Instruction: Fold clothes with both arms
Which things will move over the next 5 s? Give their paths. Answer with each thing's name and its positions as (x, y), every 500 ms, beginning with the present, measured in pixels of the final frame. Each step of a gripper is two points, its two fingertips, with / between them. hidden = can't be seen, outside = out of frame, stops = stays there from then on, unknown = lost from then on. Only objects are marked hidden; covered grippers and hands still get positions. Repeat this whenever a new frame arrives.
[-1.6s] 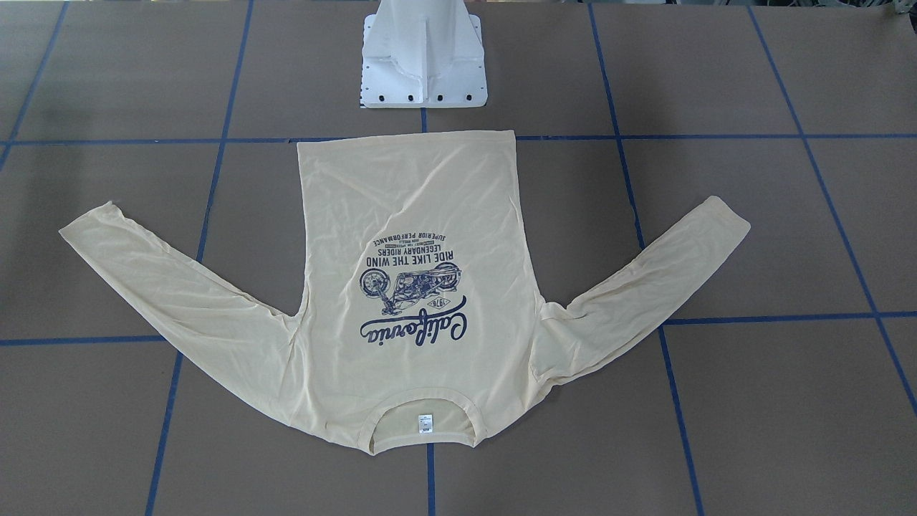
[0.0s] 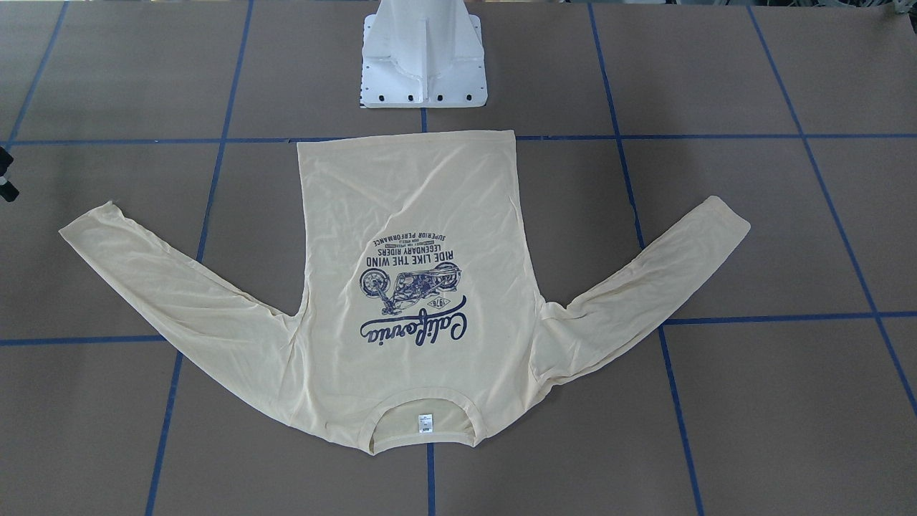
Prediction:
cream long-sleeve printed shirt: (408, 295) (408, 295) (408, 295) (408, 295) (408, 295) (408, 295) (409, 295) (412, 296) (416, 296) (424, 297) (435, 299)
robot's right gripper: (13, 201)/outside (76, 222)/(23, 230) (76, 233)/(33, 240) (81, 230)/(44, 236) (87, 230)/(55, 235) (81, 233)/(64, 235) (73, 233)/(73, 233) (80, 230)/(80, 230) (112, 241)/(111, 241) (227, 270)/(226, 270) (385, 290)/(384, 290)

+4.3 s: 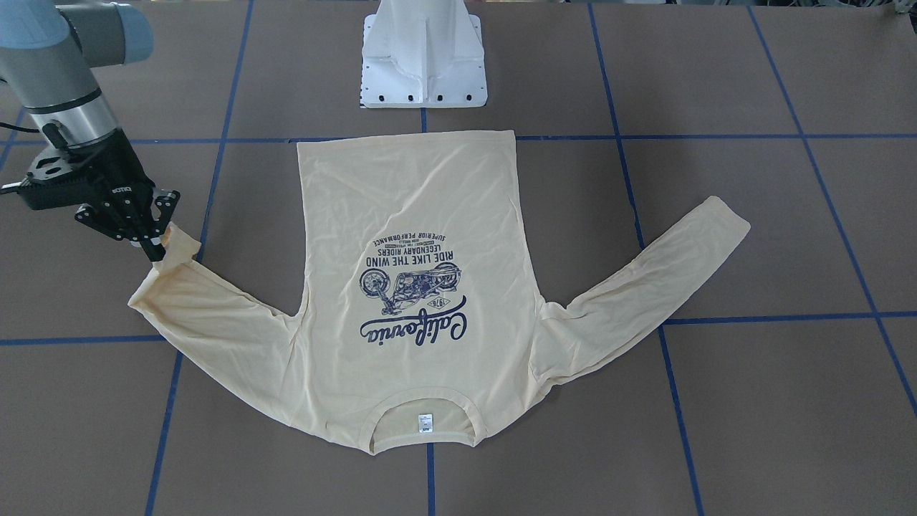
cream long-sleeve printed shirt: (418, 297) (429, 298) (440, 300) (449, 298) stops
robot's left gripper: outside outside outside outside outside outside outside/(900, 160) (865, 208)/(806, 185) (834, 221)/(780, 206) (810, 234)/(765, 224) (762, 235)/(732, 230)
robot's right gripper: (160, 258)/(160, 258) (305, 276)/(304, 276) (461, 309)/(461, 309) (541, 306)/(541, 306) (554, 302)/(553, 302) (588, 298)/(539, 298) (512, 304)/(442, 303) (270, 250)/(196, 260) (100, 214)/(23, 231) (63, 209)/outside (61, 209)/outside

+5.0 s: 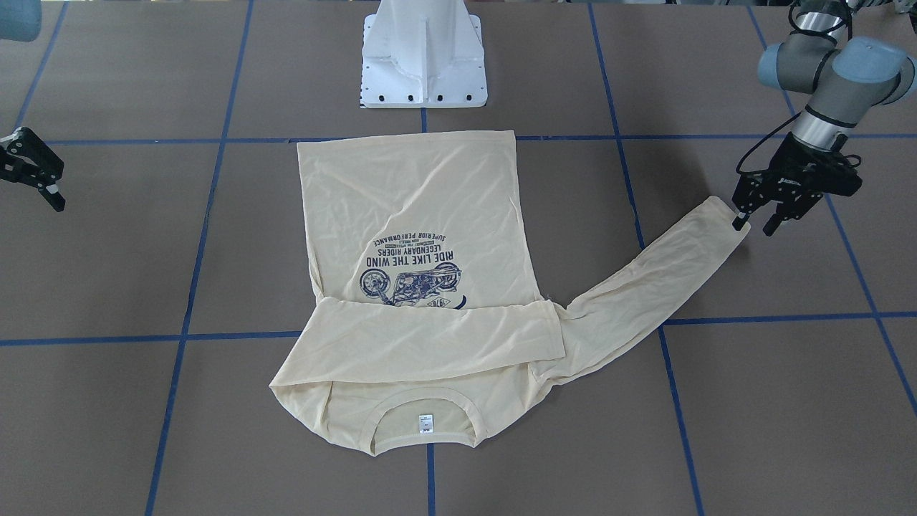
cream long-sleeve printed shirt: (453, 297) (453, 297) (453, 297) (453, 297) (453, 297) (453, 297) (453, 297) (453, 297) (449, 297) (443, 297) (427, 297)
robot's left gripper: (765, 235)/(734, 229) (755, 237)/(730, 233) (754, 236)/(733, 233) (752, 235)/(734, 232) (752, 234)/(734, 231) (754, 232)/(736, 230) (748, 231)/(731, 228) (736, 228)/(736, 228) (731, 209)/(731, 209) (655, 212)/(654, 212) (519, 221)/(518, 221)

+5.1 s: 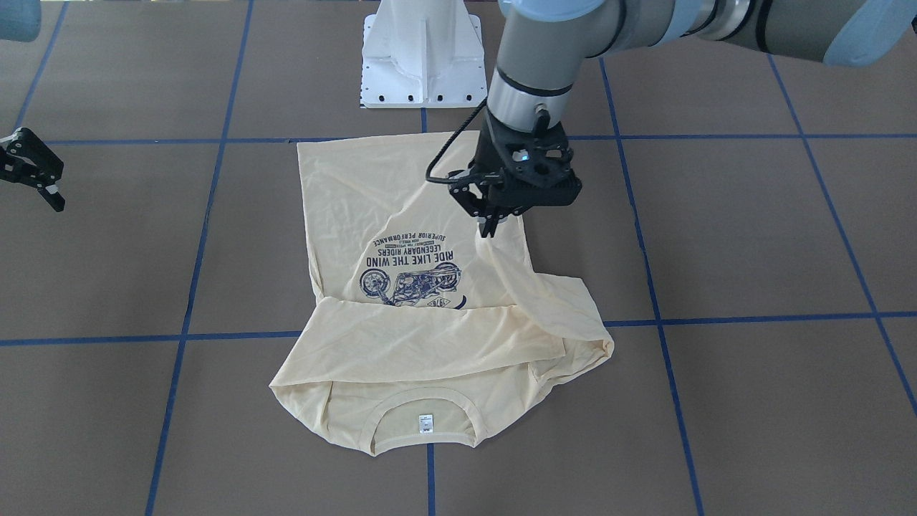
robot's left gripper: (492, 231)/(491, 231) (383, 300)/(382, 300) (340, 311)/(339, 311) (323, 321)/(311, 324) (314, 299)/(258, 307) (375, 240)/(316, 240) (523, 184)/(471, 174) (559, 178)/(512, 168) (541, 154)/(499, 147) (524, 138)/(490, 133) (522, 138)/(491, 134)
robot's right gripper: (61, 209)/outside (60, 210)/outside (60, 210)/outside (60, 210)/outside (62, 210)/outside (100, 203)/(34, 217) (200, 178)/(142, 187) (284, 156)/(234, 162) (300, 147)/(251, 153) stops

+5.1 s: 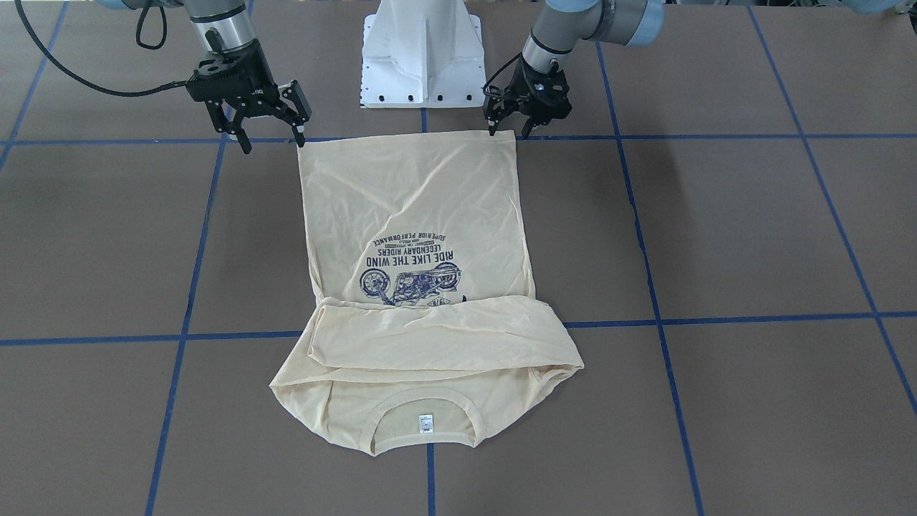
robot's left gripper: (521, 138)/(491, 135) (517, 140)/(495, 137) (509, 139)/(501, 138) (501, 130)/(501, 130) (498, 126)/(498, 126) stops
robot's right gripper: (301, 147)/(252, 153) (301, 147)/(252, 153) (301, 147)/(252, 153) (301, 148)/(252, 154) (305, 154)/(263, 158) (311, 156)/(277, 159) (318, 156)/(294, 159) (313, 154)/(297, 156) stops

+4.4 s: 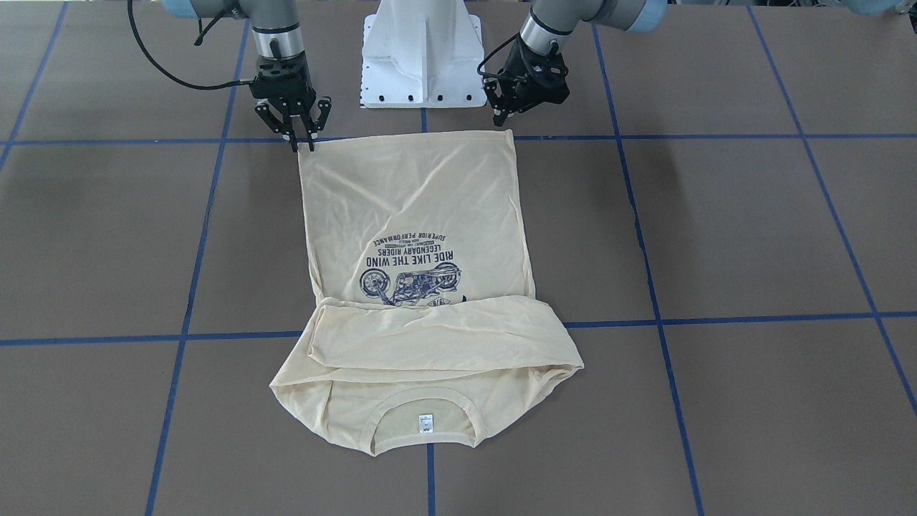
cream long-sleeve printed shirt: (420, 297) (420, 297) (420, 297) (419, 295) (414, 286) (409, 277) stops
robot's left gripper: (496, 125)/(496, 125) (496, 125)/(496, 125) (496, 125)/(496, 125) (495, 125)/(495, 125) (492, 100)/(492, 100) (498, 72)/(498, 72) (506, 109)/(491, 107) (500, 130)/(480, 129) (497, 131)/(479, 130) stops
robot's right gripper: (313, 151)/(298, 152) (310, 151)/(295, 152) (308, 151)/(297, 151) (305, 149)/(305, 149) (304, 114)/(304, 114) (299, 71)/(299, 71) (305, 79)/(305, 79) stops

